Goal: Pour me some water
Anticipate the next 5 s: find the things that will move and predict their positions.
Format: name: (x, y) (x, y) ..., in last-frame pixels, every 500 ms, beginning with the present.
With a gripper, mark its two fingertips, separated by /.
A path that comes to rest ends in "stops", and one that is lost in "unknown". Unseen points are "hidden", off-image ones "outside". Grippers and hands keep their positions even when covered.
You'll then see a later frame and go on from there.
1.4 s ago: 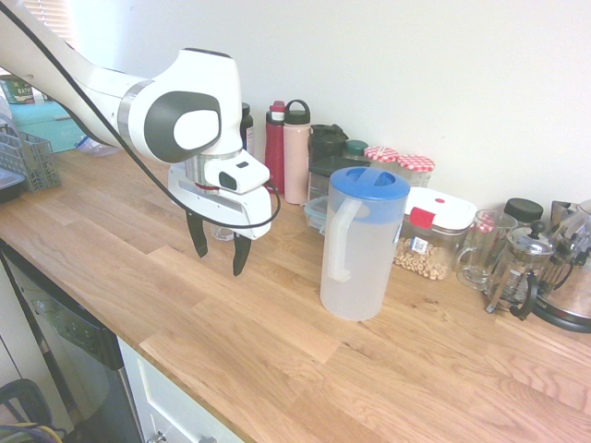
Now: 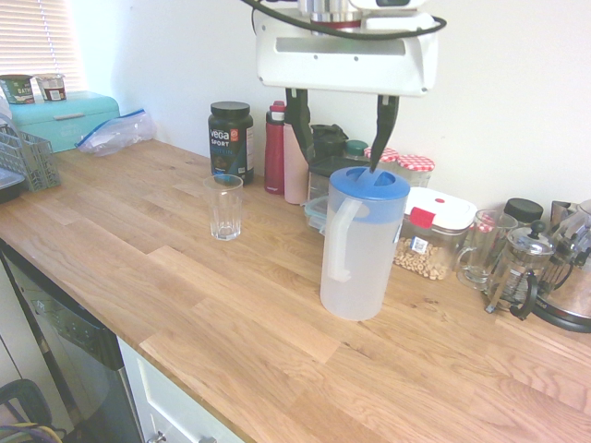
translucent pitcher with blue lid: (361, 243) (361, 243) (361, 243) (361, 242) (360, 241) (350, 194) (313, 164) (255, 162) (253, 183) (269, 181) (272, 178)
gripper: (373, 165)/(315, 157) (380, 221)/(326, 208) (382, 239)/(330, 226) (368, 239)/(336, 231) (352, 240)/(340, 237) (354, 206)/(348, 205) (288, 139)/(282, 140) (254, 144)/(248, 146) (253, 153)/(249, 156) (268, 148)/(264, 152) (268, 145)/(265, 148)

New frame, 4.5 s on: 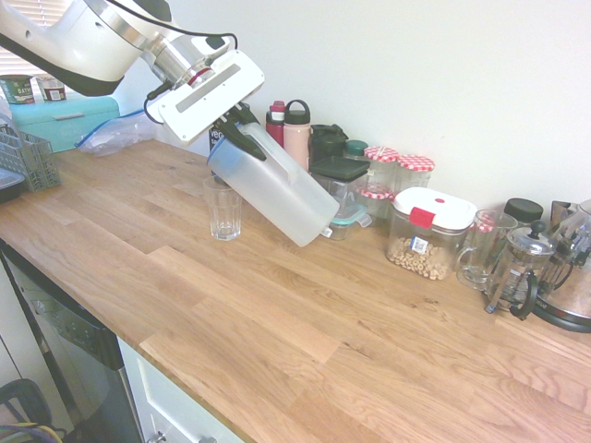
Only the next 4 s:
translucent pitcher with blue lid: (271, 181) (272, 178) (284, 175) (312, 172) (339, 169) (360, 190) (376, 227) (359, 238) (345, 249)
gripper: (268, 149)/(265, 152) (268, 144)/(265, 147) (271, 144)/(268, 147) (296, 122)/(292, 125) (346, 123)/(340, 125) (342, 201)/(336, 201) (355, 224)/(349, 222) (339, 232)/(334, 230) (326, 241)/(321, 239)

